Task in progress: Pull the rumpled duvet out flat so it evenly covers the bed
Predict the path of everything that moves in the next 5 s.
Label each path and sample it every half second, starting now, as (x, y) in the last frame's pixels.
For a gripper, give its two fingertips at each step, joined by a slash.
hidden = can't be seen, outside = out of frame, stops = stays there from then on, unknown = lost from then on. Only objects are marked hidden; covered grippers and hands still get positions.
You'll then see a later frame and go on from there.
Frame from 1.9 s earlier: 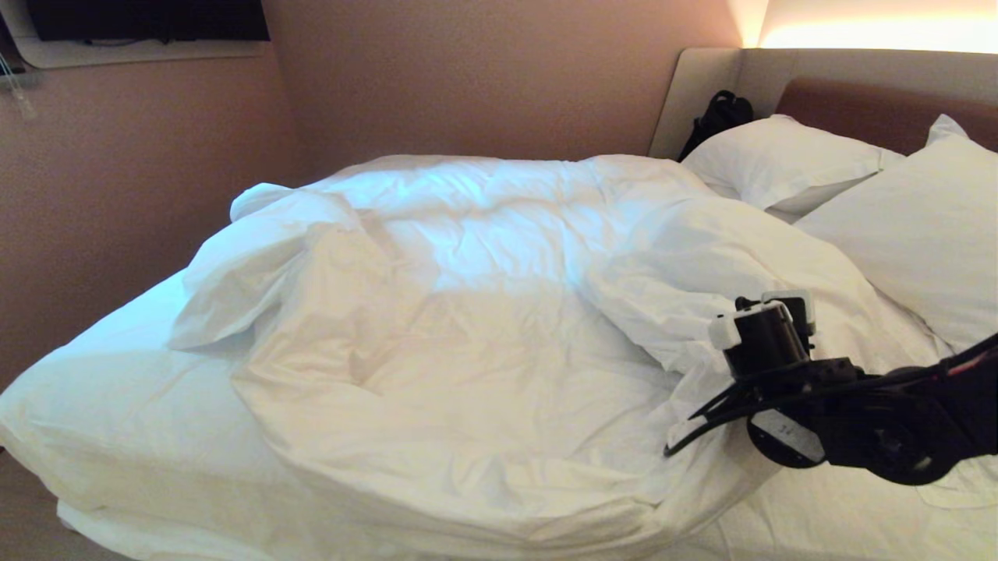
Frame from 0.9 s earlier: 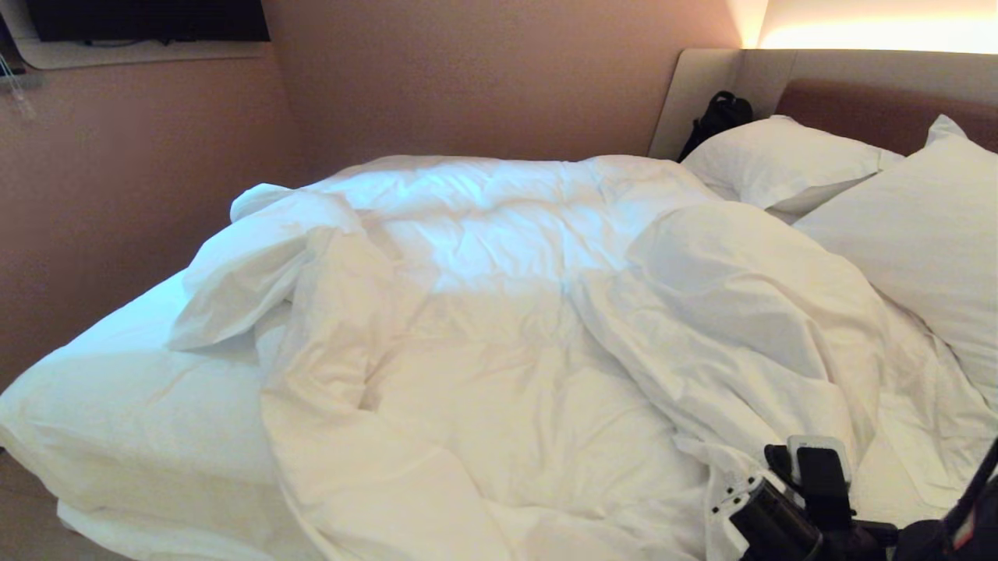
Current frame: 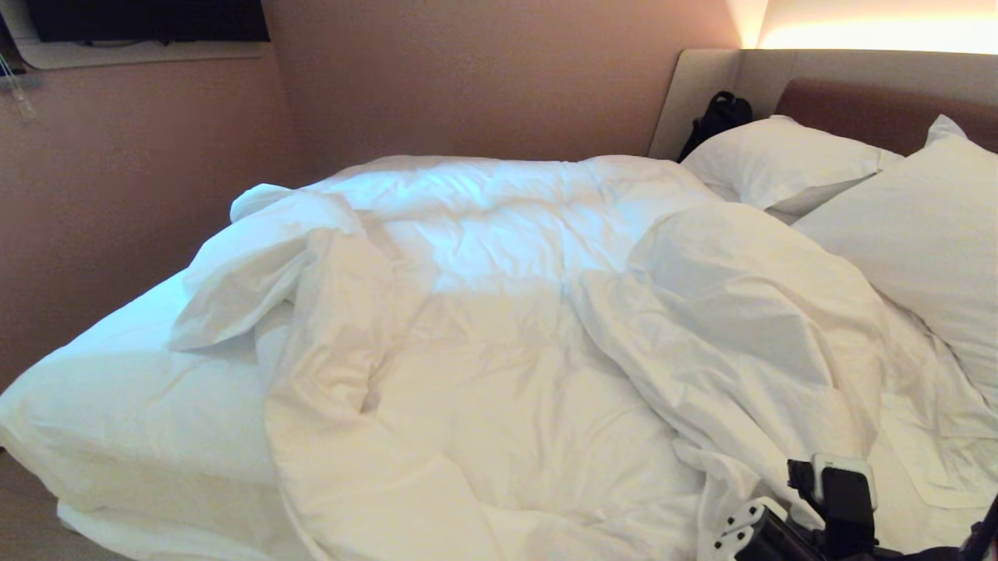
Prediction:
robot's right gripper: (805, 521)/(809, 522) (775, 513)/(842, 528) (755, 503)/(850, 523) (765, 473)/(868, 492) (763, 380)/(866, 391) (776, 282)/(872, 283) (792, 228)/(799, 228) (810, 213)/(810, 213) (793, 239)/(793, 239) (769, 247)/(769, 247) (758, 256)/(759, 256)

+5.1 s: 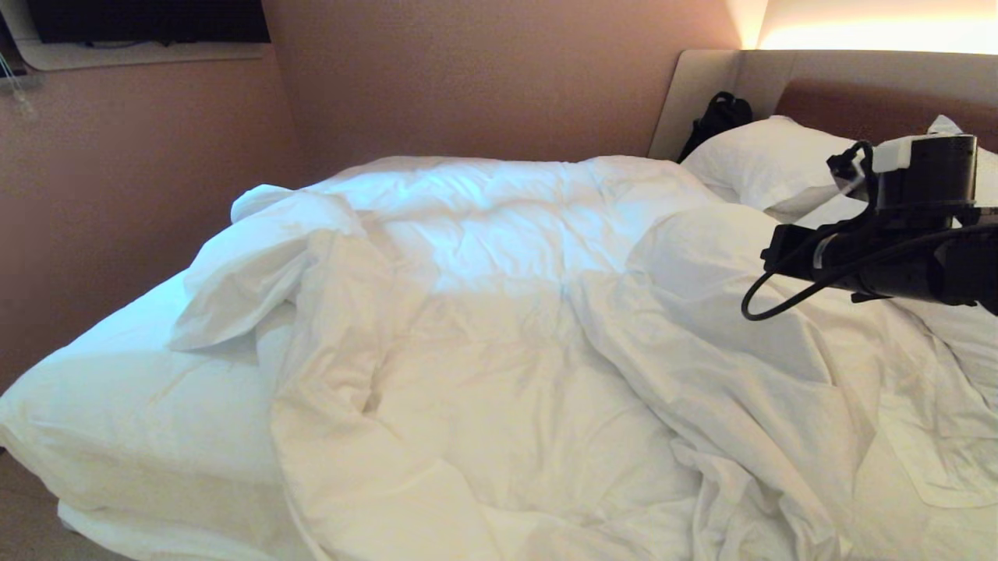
robot's right gripper: (757, 257)/(758, 257) (747, 262)/(747, 262) (745, 266)/(745, 266) (750, 270)/(751, 270) (739, 275)/(762, 280) (724, 282)/(775, 293) (721, 288)/(782, 299) (721, 298)/(789, 307) (719, 301)/(787, 310) (717, 305)/(785, 313) (715, 309)/(783, 317)

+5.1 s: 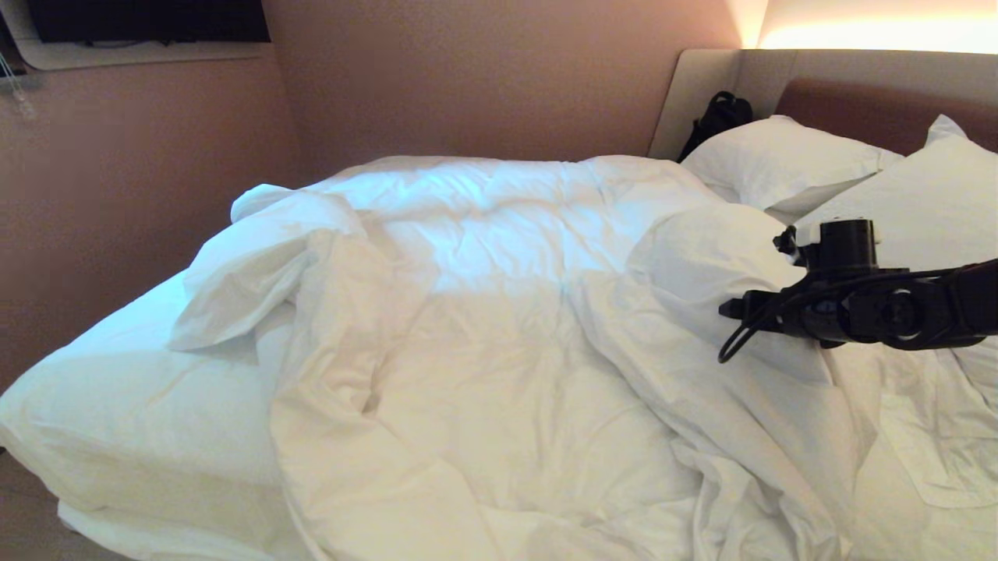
robot's right gripper: (715, 309)/(782, 318) (714, 311)/(782, 319) (714, 312)/(781, 320) (724, 313)/(770, 319) (746, 317)/(747, 317) (746, 317)/(747, 317) (746, 317)/(747, 318) (746, 317)/(747, 317) (751, 312)/(752, 312) (760, 304)/(762, 304) (778, 298)/(779, 298)

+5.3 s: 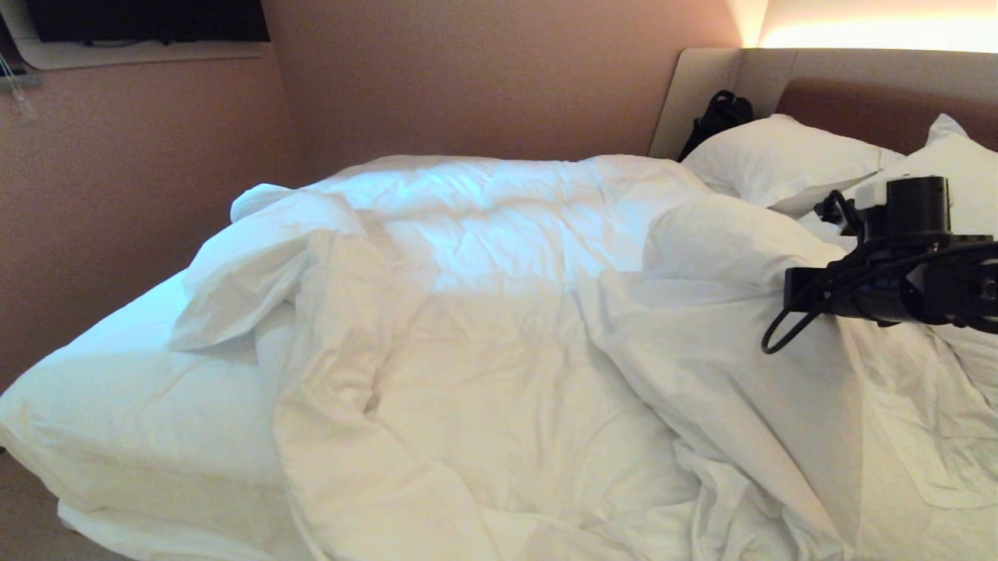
white duvet: (549, 358) (553, 358) (557, 358) (563, 359) (571, 360) stops
robot's right gripper: (789, 290)/(790, 290) (810, 286)/(812, 286) (826, 283)/(827, 283) (855, 283)/(856, 283) (897, 307)/(899, 306) (910, 334)/(912, 333) (895, 343)/(910, 339) (876, 349)/(944, 328) (853, 331)/(945, 295) (821, 325)/(864, 308) (778, 314)/(778, 314)

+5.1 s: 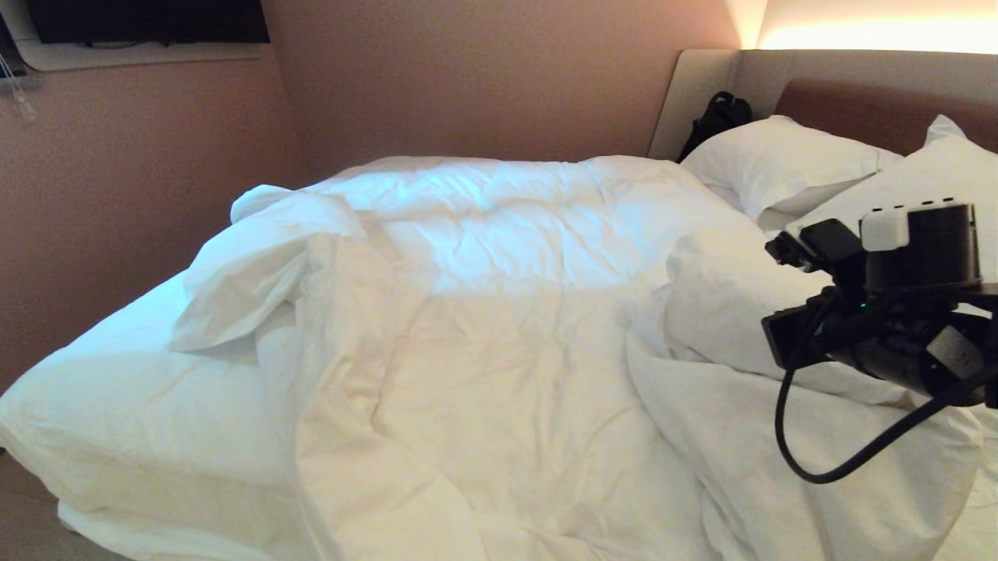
robot's right gripper: (770, 314)/(771, 314) (740, 315)/(741, 315) (726, 319)/(727, 319) (705, 334)/(705, 334) (686, 341)/(686, 341) (674, 353)/(691, 348) (657, 360)/(706, 347) (650, 364)/(711, 347) (647, 367)/(712, 349) (644, 372)/(710, 353) (640, 377)/(705, 359)

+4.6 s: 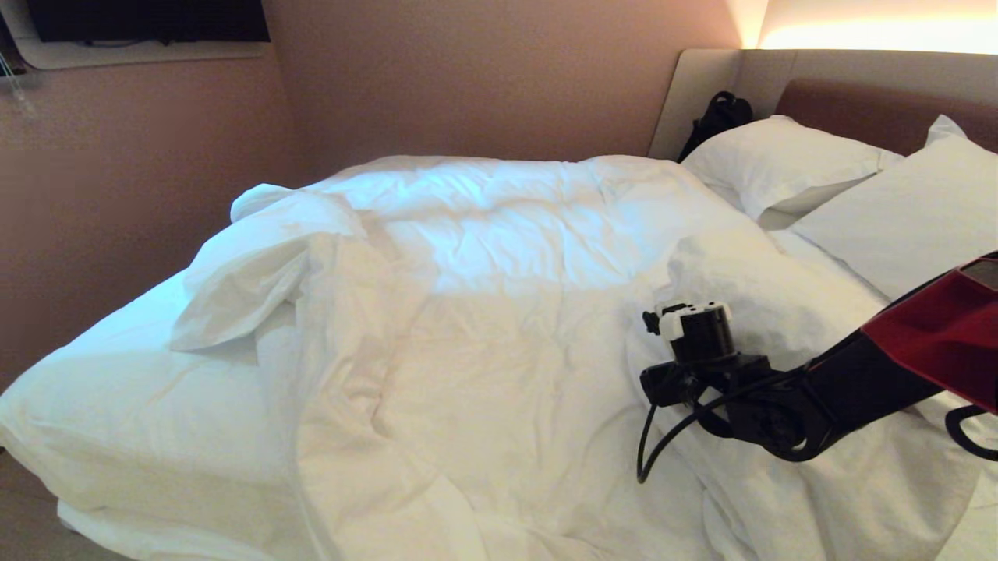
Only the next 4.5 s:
robot's right gripper: (643, 372)/(709, 354) (639, 378)/(705, 360) (639, 381)/(704, 363) (647, 381)/(695, 367) (670, 373)/(670, 373) (670, 373)/(671, 373) (671, 371)/(671, 371) (682, 352)/(682, 352) (699, 330)/(699, 330) (728, 305)/(728, 305)

